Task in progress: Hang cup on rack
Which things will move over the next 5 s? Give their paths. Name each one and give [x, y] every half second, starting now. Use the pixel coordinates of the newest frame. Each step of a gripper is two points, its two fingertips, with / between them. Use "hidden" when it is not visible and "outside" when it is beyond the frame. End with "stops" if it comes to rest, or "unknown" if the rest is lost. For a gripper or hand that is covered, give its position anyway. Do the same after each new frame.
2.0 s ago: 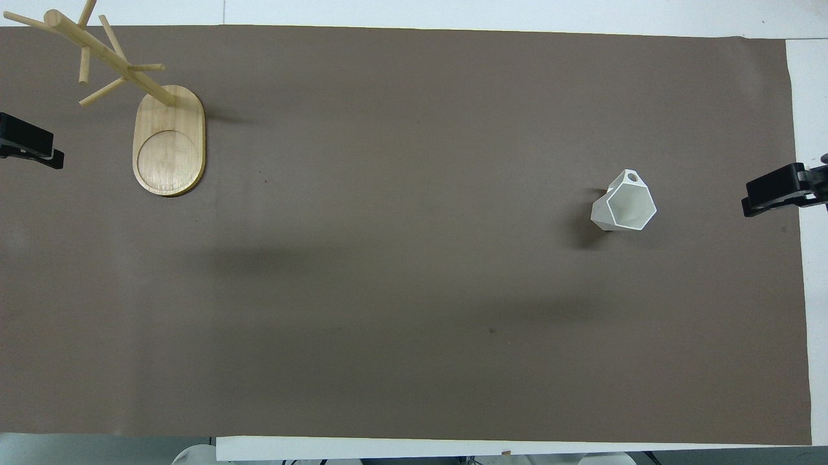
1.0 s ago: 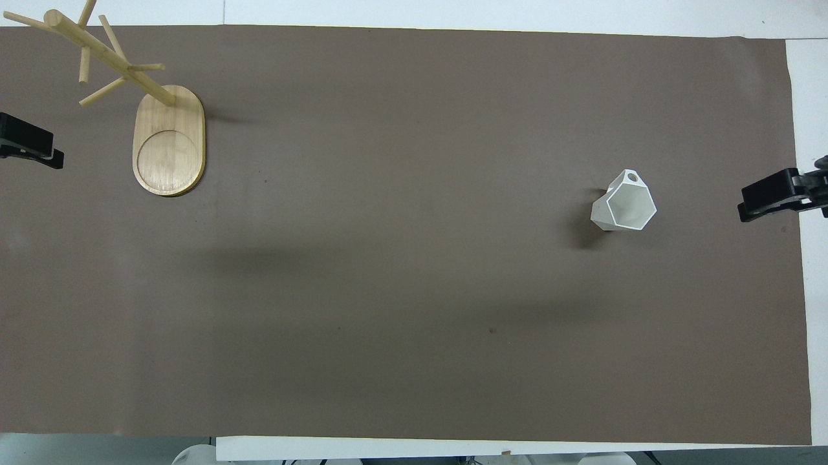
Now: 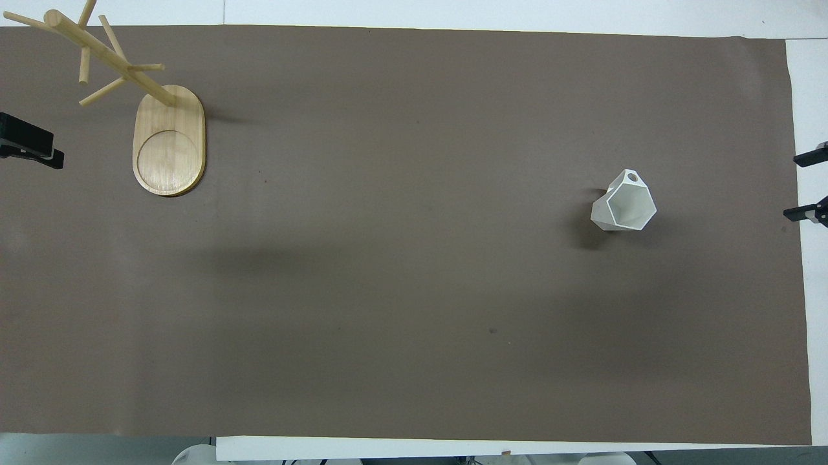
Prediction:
white hexagonal cup: [625, 203] [625, 203] [625, 203] [624, 203] [621, 202] [618, 201] [617, 200] [617, 201] [608, 199] [589, 195] [534, 177]
robot's right gripper: [800, 163]/[790, 213] [718, 171]/[722, 218] [681, 183]/[683, 230] [653, 190]/[654, 235] [632, 182]/[631, 227] [624, 181]/[622, 226] [613, 186]/[612, 232] [611, 188]/[608, 234] [597, 189]/[594, 234] [587, 195]/[585, 231] [511, 164]/[510, 202]

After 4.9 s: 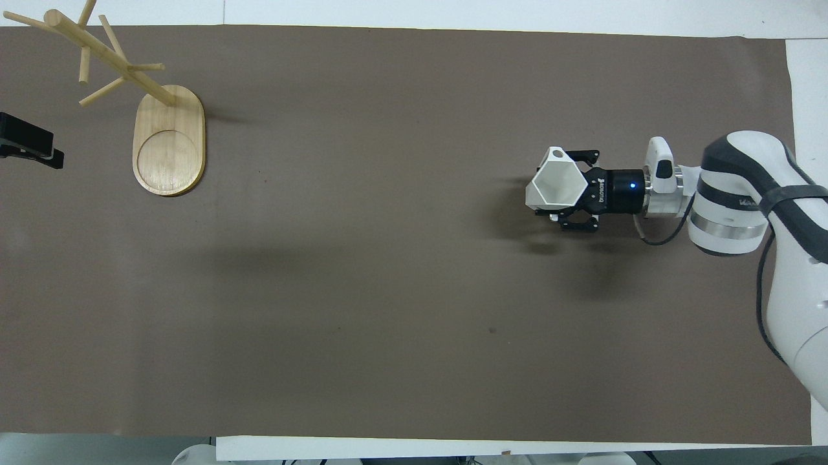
white hexagonal cup: [556, 181] [470, 167] [366, 165] [298, 194] [292, 196] [293, 195] [297, 194] [299, 191] [276, 148] [218, 74] [204, 56]
robot's left gripper: [52, 160]/outside [52, 160]/outside [58, 159]/outside [149, 139]/[82, 147] [213, 146]/[151, 158] [263, 173]/[204, 185] [279, 206]/[239, 215] [277, 205]/[275, 205] [257, 172]/[255, 173] [199, 98]/[199, 100] [192, 80]/[191, 81]
robot's right gripper: [534, 172]/[533, 209] [453, 158]/[450, 196] [361, 157]/[352, 197] [302, 185]/[288, 226] [297, 187]/[284, 228] [299, 185]/[285, 226] [301, 184]/[286, 225] [305, 181]/[290, 221] [318, 160]/[298, 212] [400, 127]/[374, 179] [464, 102]/[438, 155]

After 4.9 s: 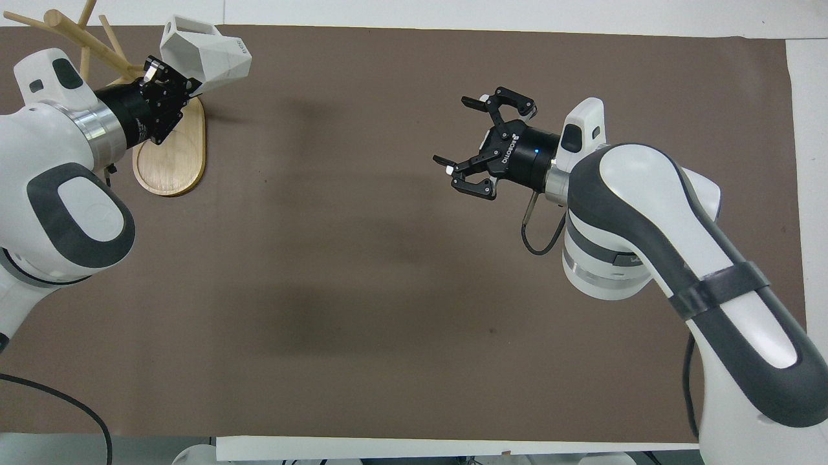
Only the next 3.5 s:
white hexagonal cup: [204, 56] [201, 58] [193, 79] [178, 88] [169, 88] stops
robot's left gripper: [193, 81]/[192, 83] [192, 84]/[192, 86] [186, 103]/[186, 104] [168, 112]/[168, 114] [137, 101]/[136, 127] [99, 108]/[78, 153] [23, 142]/outside [10, 163]/outside
robot's right gripper: [461, 103]/[435, 156] [490, 83]/[466, 137] [598, 83]/[584, 138] [664, 108]/[647, 159] [729, 126]/[688, 166] [808, 172]/[738, 190] outside/[770, 208] outside/[777, 223]

